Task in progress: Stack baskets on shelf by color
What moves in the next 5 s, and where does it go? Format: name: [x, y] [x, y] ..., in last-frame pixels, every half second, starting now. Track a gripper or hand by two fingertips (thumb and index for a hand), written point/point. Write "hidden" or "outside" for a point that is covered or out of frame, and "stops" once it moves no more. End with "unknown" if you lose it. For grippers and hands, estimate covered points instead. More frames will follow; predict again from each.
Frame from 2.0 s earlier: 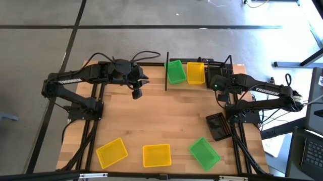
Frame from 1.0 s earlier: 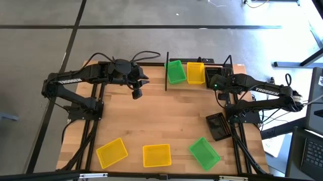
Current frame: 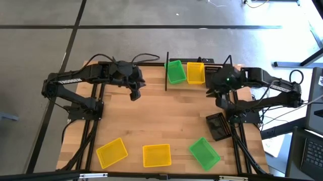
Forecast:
yellow plastic basket: [157, 155] [157, 155] [157, 155] [157, 155] [157, 152] [157, 150] [162, 148] [170, 129] [180, 105] [188, 88] [196, 71]
robot's left gripper: [145, 82]/[146, 84] [140, 98]/[141, 101] [133, 104]/[132, 106] [128, 102]/[127, 105] [128, 102]/[127, 105] [128, 102]/[127, 104] [128, 101]/[128, 103] [131, 95]/[131, 98] [138, 87]/[139, 90] [148, 84]/[148, 87] [149, 82]/[149, 85]
robot's right gripper: [206, 97]/[206, 94] [192, 112]/[192, 109] [179, 132]/[179, 129] [169, 143]/[168, 140] [166, 145]/[166, 142] [166, 144]/[165, 142] [168, 142]/[168, 141] [179, 126]/[179, 126] [196, 102]/[196, 102] [210, 78]/[210, 78] [209, 71]/[209, 71]

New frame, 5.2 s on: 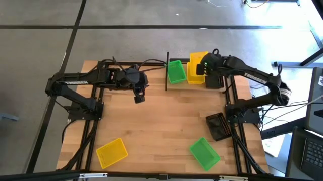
yellow plastic basket: [200, 64] [196, 69] [195, 71] [194, 71] [194, 71] [193, 72] stops
robot's left gripper: [149, 82]/[149, 85] [149, 82]/[149, 85] [149, 82]/[149, 84] [148, 81]/[149, 84] [148, 81]/[149, 83] [148, 81]/[149, 83] [148, 82]/[149, 85] [149, 88]/[149, 90] [149, 94]/[149, 97] stops
robot's right gripper: [208, 70]/[208, 70] [205, 73]/[205, 73] [201, 73]/[203, 73] [202, 70]/[204, 70] [202, 66]/[202, 66] [200, 68]/[200, 68] [198, 70]/[198, 70] [206, 103]/[206, 103] [213, 117]/[213, 117] [207, 128]/[209, 127] [208, 126]/[211, 125]

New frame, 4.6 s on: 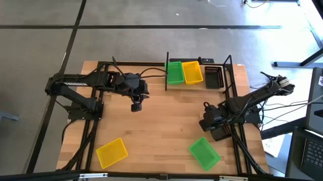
black plastic basket: [219, 127] [219, 127] [220, 127] [218, 112] [217, 97] [216, 81] [214, 77] stops
robot's right gripper: [208, 128]/[210, 127] [209, 126]/[211, 125] [209, 126]/[211, 125] [208, 122]/[209, 122] [206, 106]/[206, 106] [209, 76]/[209, 76] [207, 69]/[207, 69] [204, 71]/[205, 71] [207, 67]/[209, 67] [205, 63]/[206, 63] [209, 66]/[209, 66]

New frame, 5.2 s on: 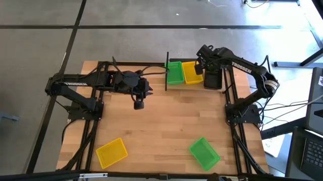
green plastic basket: [204, 153] [204, 153] [204, 153] [204, 153] [204, 153] [204, 153] [204, 153] [202, 153] [194, 147] [188, 115] [183, 81]
robot's left gripper: [153, 90]/[153, 93] [148, 91]/[148, 94] [125, 108]/[125, 111] [122, 115]/[122, 118] [124, 116]/[124, 118] [124, 116]/[125, 118] [124, 115]/[125, 117] [125, 114]/[125, 117] [125, 114]/[125, 116] [127, 110]/[127, 112] [136, 96]/[137, 98]
robot's right gripper: [208, 69]/[208, 69] [201, 68]/[201, 68] [188, 96]/[188, 96] [197, 130]/[197, 130] [202, 136]/[202, 135] [199, 141]/[198, 138] [199, 141]/[198, 139] [198, 141]/[197, 140] [194, 134]/[194, 134] [191, 102]/[191, 102] [189, 68]/[189, 68]

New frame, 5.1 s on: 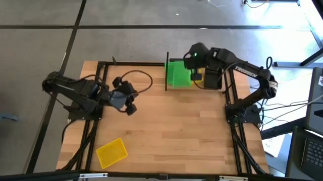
yellow plastic basket: [112, 153] [112, 153] [112, 153] [112, 153] [112, 153] [112, 153] [112, 153] [112, 153] [112, 152] [116, 149] [127, 129]
human hand: outside [208, 180]/[210, 175] [207, 179]/[208, 173] [206, 178]/[206, 170] outside outside outside outside outside outside outside
robot's left gripper: [138, 93]/[139, 95] [138, 85]/[140, 88] [138, 84]/[140, 86] [139, 84]/[140, 86] [139, 84]/[140, 86] [127, 107]/[128, 109] [118, 132]/[119, 134] [116, 139]/[117, 141] [115, 139]/[116, 141] [115, 141]/[116, 142] [128, 122]/[128, 122]
robot's right gripper: [188, 64]/[188, 64] [185, 60]/[185, 60] [181, 59]/[181, 59] [182, 62]/[182, 61] [184, 57]/[184, 54] [184, 71]/[183, 68] [186, 92]/[184, 89] [186, 96]/[184, 93] [186, 96]/[184, 93] [186, 95]/[184, 93] [182, 89]/[182, 86]

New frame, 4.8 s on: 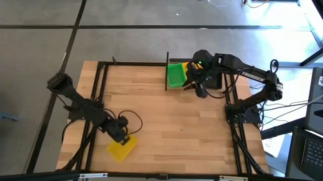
yellow plastic basket: [122, 146] [134, 104] [142, 78] [145, 72] [147, 72] [147, 72] [148, 72] [149, 71] stops
robot's left gripper: [123, 137]/[123, 137] [131, 97]/[131, 97] [136, 66]/[136, 66] [138, 61]/[138, 61] [140, 62]/[140, 62] [141, 63]/[141, 63] [141, 63]/[141, 63] [141, 62]/[141, 62] [142, 63]/[142, 63] [143, 63]/[144, 64] [144, 65]/[146, 67]
robot's right gripper: [184, 91]/[183, 88] [177, 89]/[177, 86] [169, 80]/[169, 76] [158, 74]/[159, 70] [155, 74]/[156, 71] [153, 73]/[154, 70] [155, 70]/[156, 67] [156, 68]/[157, 65] [155, 66]/[156, 65] [156, 65]/[156, 65] [158, 66]/[158, 65]

